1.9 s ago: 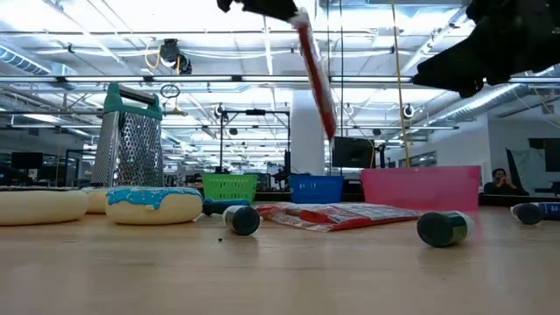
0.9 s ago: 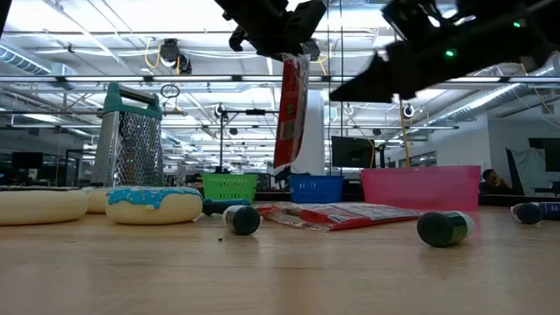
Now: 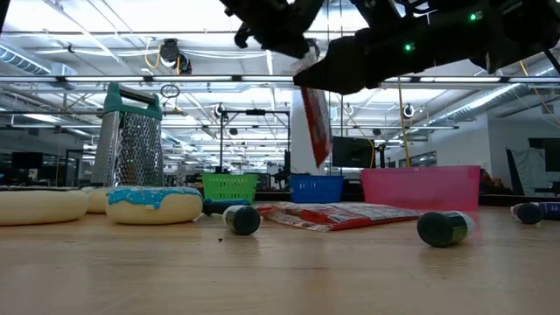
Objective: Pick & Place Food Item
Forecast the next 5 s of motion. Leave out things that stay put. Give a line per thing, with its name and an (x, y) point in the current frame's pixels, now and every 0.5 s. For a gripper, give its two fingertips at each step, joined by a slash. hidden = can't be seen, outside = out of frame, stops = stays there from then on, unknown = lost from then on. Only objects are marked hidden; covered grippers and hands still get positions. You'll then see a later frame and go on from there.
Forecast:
red popcorn packet: (315, 107) (317, 89) (321, 51) (325, 13) (330, 12) (343, 24) (347, 31) (348, 37) (346, 41) (335, 53) (333, 66)
robot's left gripper: (310, 57)/(310, 57) (327, 35)/(327, 35) outside outside outside outside outside outside (323, 2)/(323, 2) (321, 8)/(321, 8) (317, 19)/(317, 19)
robot's right gripper: (297, 81)/(315, 76) (301, 87)/(317, 76) (319, 75)/(336, 58) (325, 50)/(347, 40) (319, 36)/(342, 29) (335, 44)/(358, 30) (352, 19)/(375, 9) (363, 1)/outside outside outside (319, 3)/(328, 19)

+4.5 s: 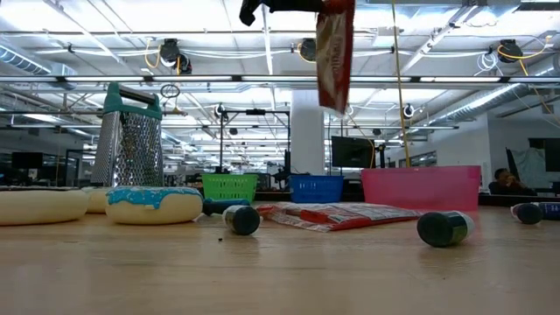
red popcorn packet: (335, 53) (333, 66) (330, 78) (328, 91) (341, 86) (358, 76) (375, 66) (399, 75) (418, 109) (414, 138) (416, 157)
robot's left gripper: (321, 8)/(321, 8) (317, 19)/(317, 19) (320, 42)/(320, 42) (327, 38)/(327, 38) (335, 26)/(335, 26) (341, 15)/(341, 15) (346, 5)/(350, 1) outside (278, 5)/outside (218, 22)/(222, 0) (216, 32)/(220, 10)
robot's right gripper: outside (319, 3)/(328, 19) (311, 35)/(323, 42) (327, 32)/(337, 39) (347, 42)/(357, 48) (358, 35)/(364, 40) (372, 39)/(372, 39) (406, 39)/(406, 40) (416, 90)/(416, 90) (407, 112)/(408, 112) (411, 137)/(412, 137)

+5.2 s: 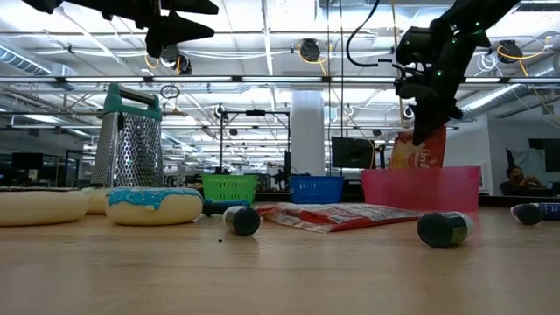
small blue-labelled bottle: (549, 211) (549, 211) (549, 211) (549, 211) (549, 211) (549, 211) hidden hidden (423, 94) (367, 59) (342, 38)
robot's left gripper: (216, 32)/(220, 10) (216, 32)/(220, 10) (215, 32)/(220, 11) (215, 33)/(220, 11) (215, 33)/(220, 11) (216, 32)/(220, 10) (216, 32)/(220, 10) (215, 33)/(220, 11) (235, 46)/(241, 31) (270, 57)/(274, 40) (326, 34)/(332, 11)
robot's right gripper: (416, 142)/(416, 143) (418, 142)/(421, 142) (407, 138)/(415, 135) (390, 117)/(393, 126) (512, 143)/(511, 150) (542, 190)/(537, 193) (556, 220)/(553, 223) (557, 215)/(556, 217) (412, 90)/(412, 96) (349, 34)/(347, 41) (335, 36)/(333, 42)

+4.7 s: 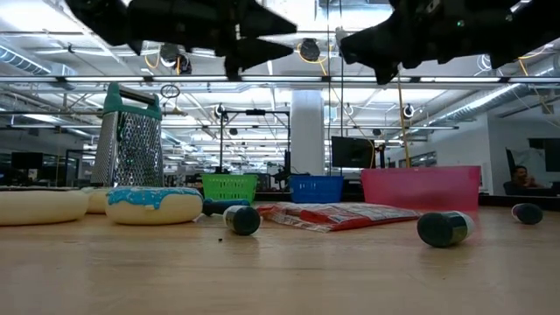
small blue-labelled bottle: (345, 45) (340, 32) (340, 31) (340, 31) (340, 31) (340, 31) (328, 27) (289, 39) (234, 126) (231, 157) hidden
robot's left gripper: (293, 49)/(298, 28) (334, 32)/(341, 9) (334, 31)/(341, 8) (335, 35)/(343, 14) (337, 31)/(345, 10) (340, 27)/(343, 18) (340, 16)/(342, 12) (289, 29)/(291, 26) (230, 126)/(233, 124) (230, 153)/(236, 151) (229, 151)/(247, 141)
robot's right gripper: (340, 43)/(338, 49) (336, 29)/(334, 34) (336, 26)/(334, 31) (336, 27)/(334, 31) (336, 27)/(334, 31) (336, 27)/(334, 32) (336, 27)/(333, 35) (354, 43)/(349, 55) (362, 45)/(359, 54) (361, 60)/(358, 67) (363, 65)/(359, 72)

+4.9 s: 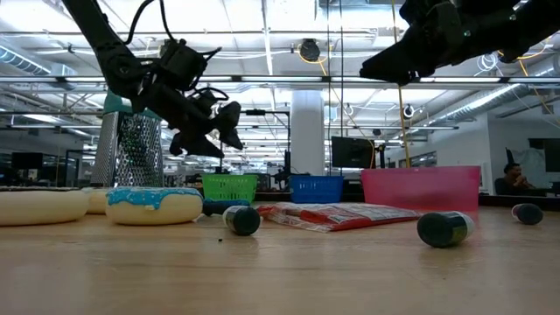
small dark-capped spice jar: (527, 214) (527, 214) (527, 214) (513, 199) (449, 121) (384, 40) (373, 27) (362, 14) (356, 7) (355, 7) hidden
robot's left gripper: (225, 155)/(243, 147) (245, 109)/(259, 95) (253, 104)/(266, 88) (254, 104)/(267, 87) (261, 93)/(272, 71) (298, 51)/(306, 25) (362, 25)/outside (363, 16)/outside (364, 13)/(368, 5) (363, 5)/(364, 5) outside
robot's right gripper: (362, 63)/(358, 71) (399, 92)/(386, 97) (521, 157)/(490, 163) (534, 219)/(503, 216) (414, 97)/(408, 98) outside/(366, 0) outside outside outside/(341, 1) stops

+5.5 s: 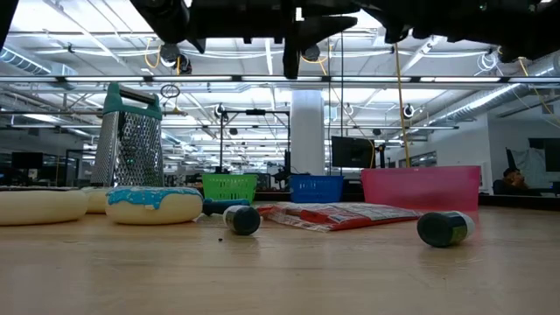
small dark-capped spice jar: (353, 3) (352, 21) (343, 32) (337, 40) (336, 38) (336, 36) (310, 49) (259, 103) (235, 146) hidden hidden
robot's left gripper: (356, 15)/(358, 4) (350, 43)/outside (350, 52)/(359, 5) (352, 48)/(360, 3) (353, 42)/(358, 13) (353, 41)/(355, 30) (333, 37)/(335, 29) (260, 110)/(264, 108) (239, 161)/(245, 159) (238, 163)/(243, 161) (232, 165)/(243, 162)
robot's right gripper: outside/(356, 3) (357, 35)/(354, 35) (336, 40)/(335, 38) (334, 37)/(333, 34) (332, 41)/(331, 38) (331, 41)/(331, 38) (363, 39)/(367, 39) (386, 53)/(388, 57) (386, 64)/(389, 67) stops

